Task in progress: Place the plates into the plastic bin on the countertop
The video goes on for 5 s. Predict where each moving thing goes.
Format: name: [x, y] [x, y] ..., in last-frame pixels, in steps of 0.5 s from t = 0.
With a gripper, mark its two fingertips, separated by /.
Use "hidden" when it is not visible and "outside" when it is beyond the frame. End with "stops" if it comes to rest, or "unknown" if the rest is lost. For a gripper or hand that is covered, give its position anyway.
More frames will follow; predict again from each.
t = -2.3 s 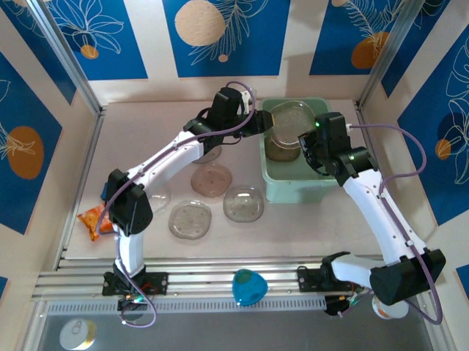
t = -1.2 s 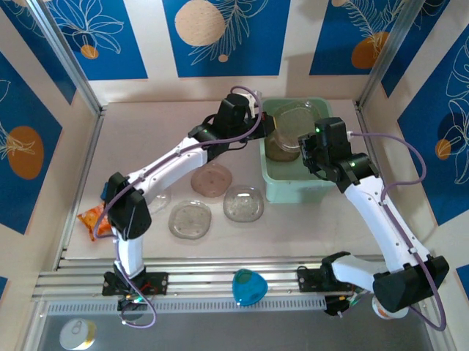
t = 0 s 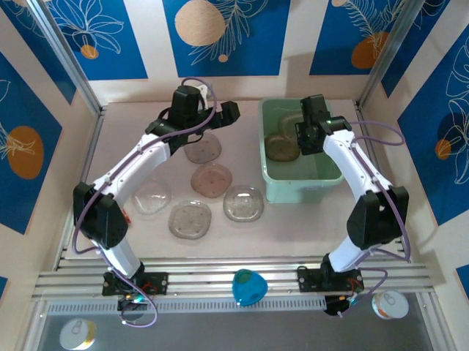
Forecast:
translucent amber plate: [298, 132] [287, 142] [283, 146] stops
robot's left gripper: [216, 117]/[238, 111] [199, 128]/[221, 121] [195, 134]/[218, 127] [192, 140]/[215, 134] [182, 152]/[206, 147] [177, 175]/[202, 169] [181, 188]/[205, 179] [188, 193]/[209, 183] [194, 193]/[209, 186] [200, 190]/[207, 186] [205, 186]/[206, 186]
robot's right gripper: [304, 140]/[304, 141] [292, 153]/[293, 153] [289, 155]/[289, 156] [285, 146]/[288, 161] [288, 137]/[293, 159] [295, 130]/[303, 153] [298, 148]/[309, 167] [297, 151]/[308, 168] [307, 153]/[315, 168] stops

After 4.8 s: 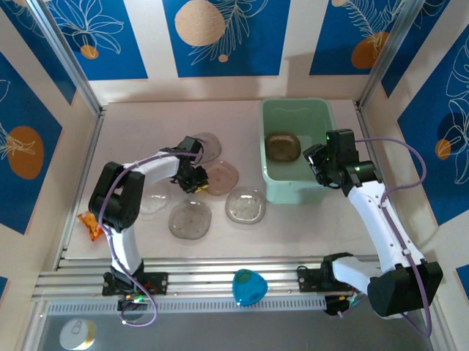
translucent pink plate: [218, 178] [222, 178] [222, 174] [218, 150] [222, 120] [242, 115] [251, 113] [257, 113] [258, 114] [271, 114] [290, 118]
robot's left gripper: [202, 189]/[205, 188] [206, 185]/[206, 185] [205, 179]/[205, 179] [198, 158]/[199, 158] [200, 123]/[201, 123] [224, 121]/[224, 121] [230, 119]/[230, 119] [235, 119]/[235, 119] [236, 120]/[236, 120] [229, 124]/[245, 121] [199, 119]/[225, 113]
robot's right gripper: [309, 155]/[316, 169] [310, 156]/[317, 168] [311, 155]/[318, 168] [314, 148]/[321, 161] [295, 139]/[303, 151] [269, 135]/[276, 145] [270, 127]/[276, 136] [270, 131]/[273, 137] [272, 132]/[272, 134] [278, 132]/[279, 133] [304, 135]/[304, 135]

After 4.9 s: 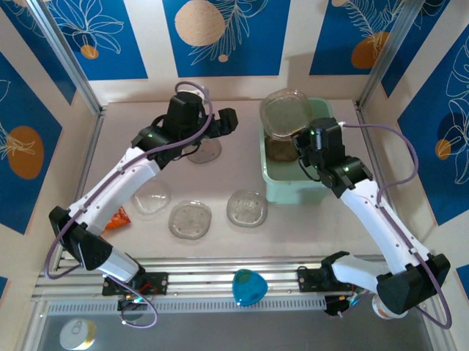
translucent pink plate: [286, 115] [306, 131] [289, 139] [285, 144] [283, 147] stops
robot's left gripper: [207, 122]/[232, 117] [182, 117]/[207, 109] [184, 132]/[207, 123] [177, 133]/[200, 124] [177, 138]/[200, 128] [176, 148]/[199, 139] [174, 161]/[194, 154] [181, 161]/[195, 156] [184, 153]/[194, 150] [188, 154]/[190, 153] [188, 145]/[188, 145]
robot's right gripper: [298, 134]/[298, 135] [313, 147]/[314, 148] [297, 148]/[297, 148] [288, 154]/[288, 154] [287, 152]/[288, 161] [288, 138]/[292, 160] [293, 138]/[302, 162] [307, 154]/[315, 173] [310, 158]/[317, 176] stops

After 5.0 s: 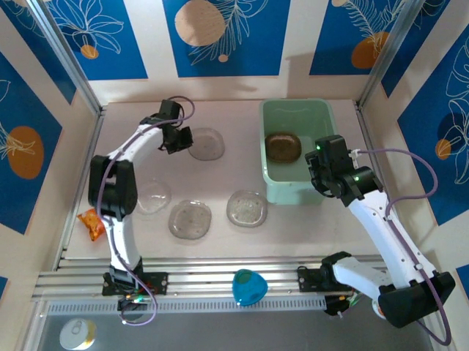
translucent mauve plate: [206, 144] [208, 127] [217, 114] [233, 107] [245, 107] [248, 110] [250, 111] [257, 114] [283, 120] [294, 136] [286, 142]
robot's left gripper: [188, 146]/[188, 146] [183, 128]/[183, 128] [197, 120]/[197, 120] [212, 114]/[212, 114] [224, 114]/[224, 114] [227, 119]/[227, 119] [219, 126]/[233, 123] [204, 129]/[231, 122] [183, 125]/[209, 116] [179, 135]/[204, 127] [186, 144]/[210, 138]
robot's right gripper: [313, 158]/[319, 174] [301, 152]/[308, 165] [266, 136]/[274, 144] [250, 131]/[256, 140] [254, 125]/[258, 133] [258, 128]/[259, 130] [262, 130]/[262, 131] [269, 131]/[269, 131] [293, 137]/[293, 137] [306, 153]/[306, 154] [295, 148]/[295, 149]

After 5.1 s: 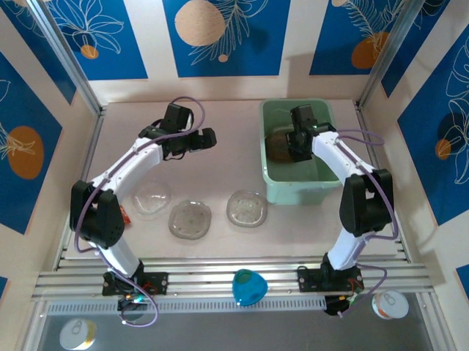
translucent grey plate: [247, 208] [247, 208] [247, 208] [247, 208] [247, 208] [247, 208] [244, 207] [234, 201] [220, 159] [222, 112] [233, 100]
robot's left gripper: [187, 146]/[211, 140] [192, 158]/[214, 153] [198, 168]/[219, 164] [215, 182]/[231, 182] [222, 198]/[233, 199] [225, 206]/[234, 206] [229, 206]/[230, 206] [216, 199]/[216, 199] [199, 162]/[199, 162] [200, 118]/[200, 118] [222, 108]/[222, 108]
robot's right gripper: [293, 150]/[293, 150] [289, 154]/[289, 155] [286, 145]/[290, 162] [288, 121]/[295, 144] [293, 136]/[304, 152] [295, 149]/[306, 162] [300, 149]/[309, 160] [296, 151]/[304, 160] [291, 138]/[298, 146] [267, 126]/[273, 133] [260, 116]/[265, 123]

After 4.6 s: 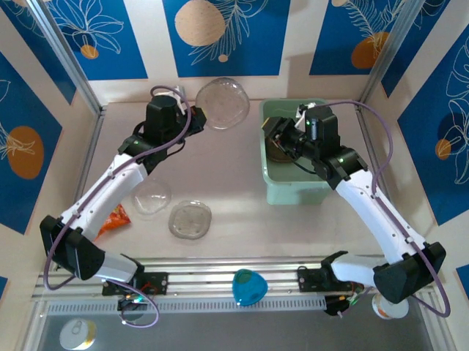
translucent grey plate: [223, 103] [236, 99] [247, 97] [249, 99] [260, 103] [289, 117] [290, 136] [284, 144] stops
robot's left gripper: [204, 114]/[204, 114] [224, 109]/[224, 109] [228, 110]/[228, 110] [229, 112]/[229, 112] [217, 115]/[234, 109] [185, 124]/[205, 117] [188, 145]/[206, 138] [187, 149]/[204, 141] [187, 152]/[204, 144] [183, 152]/[201, 144] [166, 182]/[182, 178]
robot's right gripper: [264, 126]/[270, 133] [259, 116]/[264, 122] [258, 119]/[262, 123] [261, 120]/[262, 121] [266, 124]/[266, 125] [299, 134]/[299, 134] [295, 148]/[296, 148] [286, 149]/[286, 150] [285, 154]/[285, 156] [283, 140]/[288, 161] [287, 126]/[295, 152]

